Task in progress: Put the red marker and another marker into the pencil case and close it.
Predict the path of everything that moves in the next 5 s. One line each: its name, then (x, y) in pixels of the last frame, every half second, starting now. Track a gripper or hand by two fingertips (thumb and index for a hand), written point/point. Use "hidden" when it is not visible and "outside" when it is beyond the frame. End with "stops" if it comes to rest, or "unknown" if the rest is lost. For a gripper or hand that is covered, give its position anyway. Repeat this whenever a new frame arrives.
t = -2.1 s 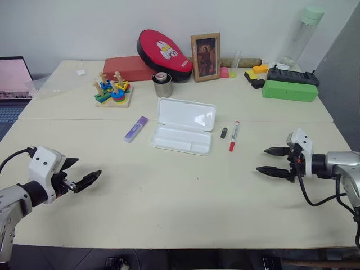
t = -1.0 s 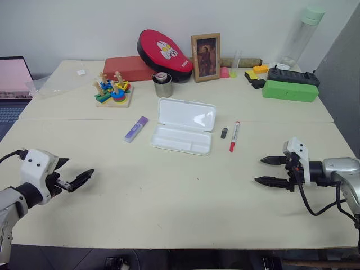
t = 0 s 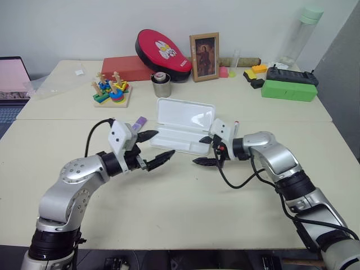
white plastic pencil case: (183, 127) (185, 127) (184, 129) (180, 143) (177, 161) (177, 162) (180, 162) (179, 162) (178, 162) stops
red and white marker: (235, 136) (235, 136) (235, 136) (235, 136) (235, 136) (236, 137) (238, 137) (237, 137) (232, 136) (212, 134) (192, 132)
left gripper: (159, 132)/(175, 151) (163, 133)/(179, 152) (161, 134)/(178, 153) (154, 145)/(171, 163) (150, 149)/(167, 168) (147, 136)/(166, 153) (160, 115)/(179, 133) (183, 111)/(199, 132) (188, 111)/(204, 132) (164, 121)/(182, 139) (140, 131)/(160, 147)
right gripper: (199, 141)/(192, 161) (195, 150)/(192, 162) (193, 153)/(191, 158) (195, 168)/(194, 173) (195, 184)/(195, 191) (192, 181)/(194, 198) (220, 127)/(211, 146) (238, 129)/(225, 141) (236, 135)/(224, 143) (217, 133)/(209, 141) (197, 131)/(193, 138)

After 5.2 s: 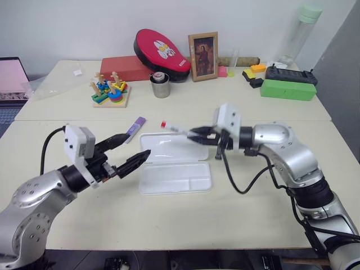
red and white marker: (184, 132) (177, 162) (177, 168) (178, 166) (176, 166) stops
purple highlighter: (134, 130) (136, 129) (136, 129) (136, 129) (134, 129) (132, 129) (132, 92) (162, 143) (166, 177) (167, 183) (166, 184)
left gripper: (130, 135)/(151, 150) (121, 142)/(143, 157) (114, 134)/(138, 147) (107, 125)/(131, 131) (116, 126)/(138, 129) (125, 130)/(136, 132) (124, 99)/(136, 100) (155, 142)/(160, 152) (162, 171)/(163, 184) (163, 175)/(163, 191) (174, 139)/(183, 159)
right gripper: (190, 130)/(187, 137) (179, 159)/(179, 165) (179, 159)/(179, 174) (179, 122)/(172, 146) (180, 90)/(166, 116) (181, 89)/(166, 114) (191, 99)/(182, 126) (211, 120)/(207, 149) (214, 131)/(209, 160) (212, 133)/(208, 163) (226, 123)/(214, 143)

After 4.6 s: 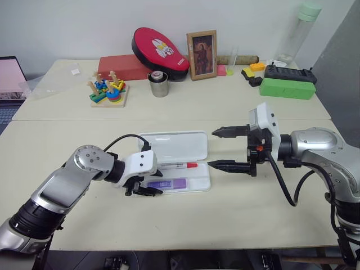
small black and grey eraser: hidden (220, 132) (220, 132) (220, 132) (216, 138) (209, 150) (200, 175) (200, 181) stops
left gripper: (163, 175)/(163, 192) (177, 130)/(188, 151) (179, 113)/(195, 133) (178, 105)/(197, 124) (171, 115)/(186, 136) (159, 134)/(169, 160) (157, 147)/(164, 175) (159, 150)/(166, 178) (149, 142)/(162, 166) (124, 132)/(145, 149) (115, 133)/(139, 147)
right gripper: (211, 133)/(208, 163) (229, 120)/(215, 138) (228, 125)/(212, 133) (225, 130)/(215, 133) (219, 138)/(214, 140) (211, 149)/(210, 153) (201, 173)/(200, 178) (200, 173)/(199, 189) (192, 134)/(189, 157) (190, 119)/(187, 130) (188, 128)/(186, 131)

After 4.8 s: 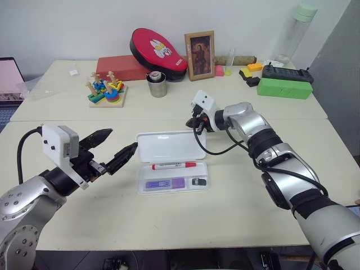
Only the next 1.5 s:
white plastic pencil case: (173, 163) (172, 168) (172, 174) (172, 179)
left gripper: (112, 129)/(138, 143) (119, 138)/(141, 154) (126, 146)/(145, 166) (129, 147)/(146, 167)
right gripper: (188, 120)/(186, 124) (188, 138)/(186, 142) (188, 157)/(186, 160) (183, 169)/(182, 173)
human hand: (358, 204)/(355, 201) (357, 203)/(354, 196) (357, 202)/(353, 191) (357, 201)/(355, 190)

